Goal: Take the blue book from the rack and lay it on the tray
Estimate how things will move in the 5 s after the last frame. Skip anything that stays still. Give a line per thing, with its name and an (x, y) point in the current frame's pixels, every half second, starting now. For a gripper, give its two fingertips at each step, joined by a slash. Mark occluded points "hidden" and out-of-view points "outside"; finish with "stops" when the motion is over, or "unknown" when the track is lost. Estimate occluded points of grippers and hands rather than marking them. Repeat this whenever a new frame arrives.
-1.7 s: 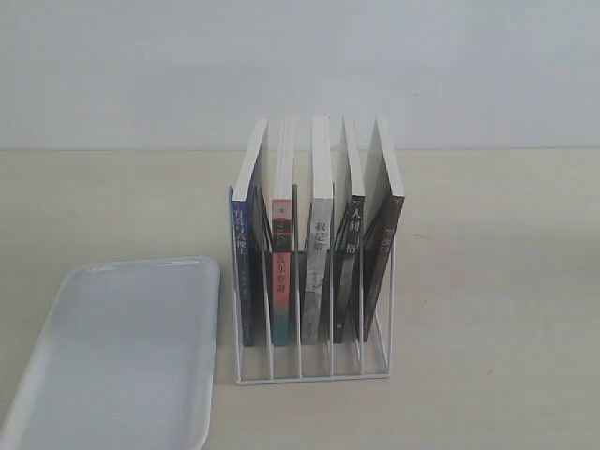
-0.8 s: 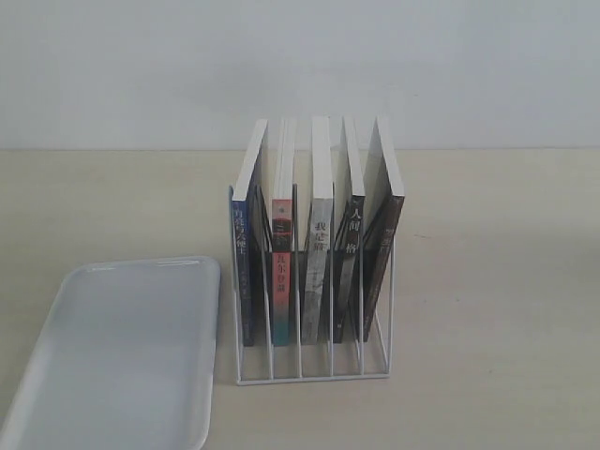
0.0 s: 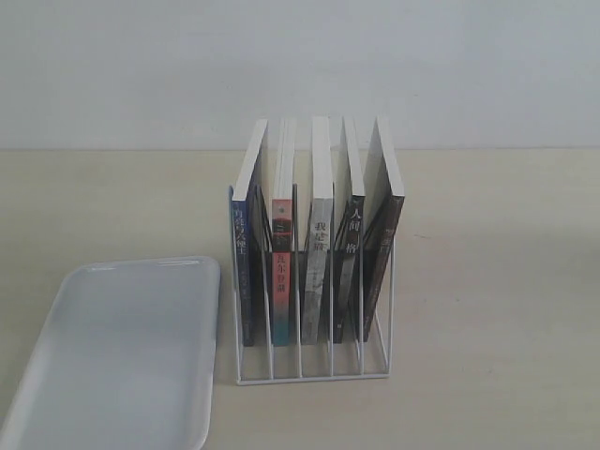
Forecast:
black robot gripper: outside outside outside outside outside outside outside outside outside (155, 150)/(178, 156) (216, 150)/(237, 154)

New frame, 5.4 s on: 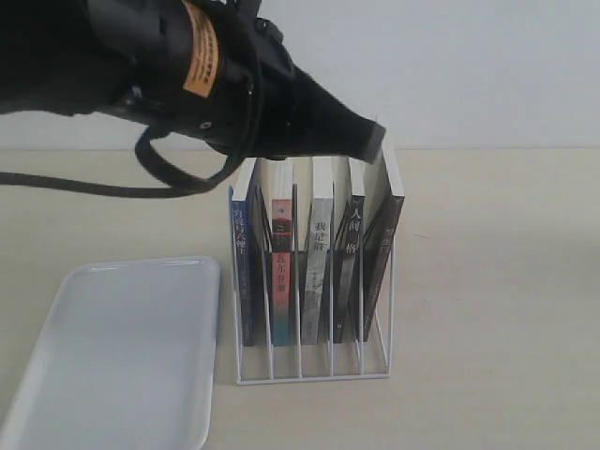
black robot gripper: (277, 150)/(295, 152) (288, 115)/(307, 115) (289, 128)/(323, 129) (286, 153)/(341, 155) (283, 173)/(353, 176) (281, 178)/(350, 181) (282, 184)/(346, 186) (282, 183)/(337, 184) (288, 185)/(332, 185) (298, 193)/(330, 193) (301, 194)/(330, 194)

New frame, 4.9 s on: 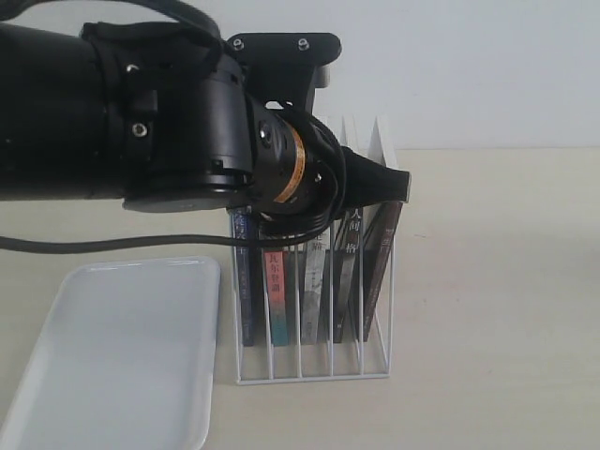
grey and white book: (319, 230) (319, 230) (317, 228) (308, 220) (310, 183) (309, 161) (313, 170) (316, 200) (314, 208) (314, 220) (316, 233)
black robot gripper: (300, 193)/(330, 193) (306, 199)/(330, 199) (306, 199)/(329, 199) (298, 178)/(321, 178) (299, 96)/(322, 96) (296, 64)/(321, 64) (304, 79)/(328, 80) (312, 125)/(335, 126) (309, 141)/(332, 141) (305, 160)/(328, 160) (303, 169)/(336, 169)

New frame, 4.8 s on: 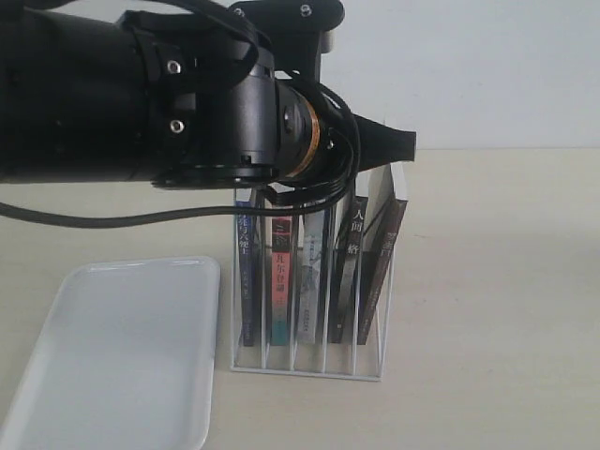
grey and white book: (315, 227) (318, 242) (320, 251) stops
black robot gripper: (307, 169)/(329, 169) (297, 169)/(346, 169) (304, 145)/(371, 145) (335, 129)/(404, 130) (353, 168)/(421, 169) (356, 189)/(423, 191) (355, 198)/(422, 200) (355, 206)/(420, 209) (366, 215)/(404, 217) (372, 217)/(394, 219) (371, 191)/(390, 193)

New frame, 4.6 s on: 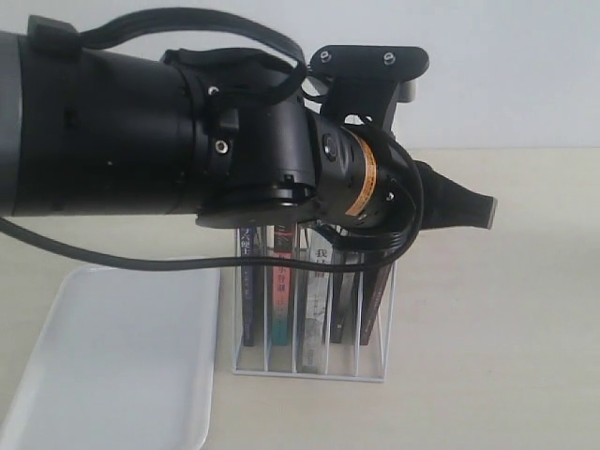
dark brown book: (380, 229) (377, 222) (373, 215) (371, 204) (372, 195) (373, 211) (378, 239) (383, 247) (390, 259) (395, 281) (396, 285)
black robot gripper: (373, 217)/(393, 219) (370, 185)/(390, 187) (368, 152)/(387, 154) (368, 126)/(387, 127) (371, 111)/(390, 112) (373, 131)/(392, 133) (376, 166)/(396, 168) (379, 175)/(404, 177) (380, 183)/(416, 185) (366, 187)/(425, 190) (341, 174)/(408, 182)

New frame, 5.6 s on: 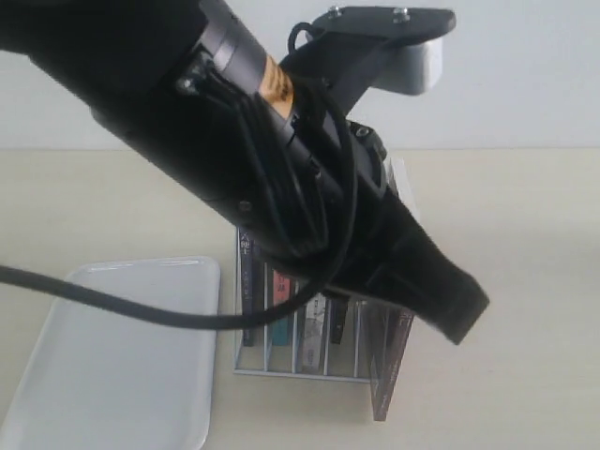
dark brown book: (396, 285) (396, 285) (394, 281) (375, 262) (383, 261) stops
black robot gripper: (319, 267)/(384, 286) (352, 342)/(422, 352) (361, 295)/(417, 305) (291, 190)/(356, 199) (134, 105)/(183, 114) (158, 143)/(211, 153) (187, 155)/(240, 168) (206, 158)/(258, 175) (216, 175)/(264, 192) (222, 187)/(268, 205) (232, 191)/(262, 202)

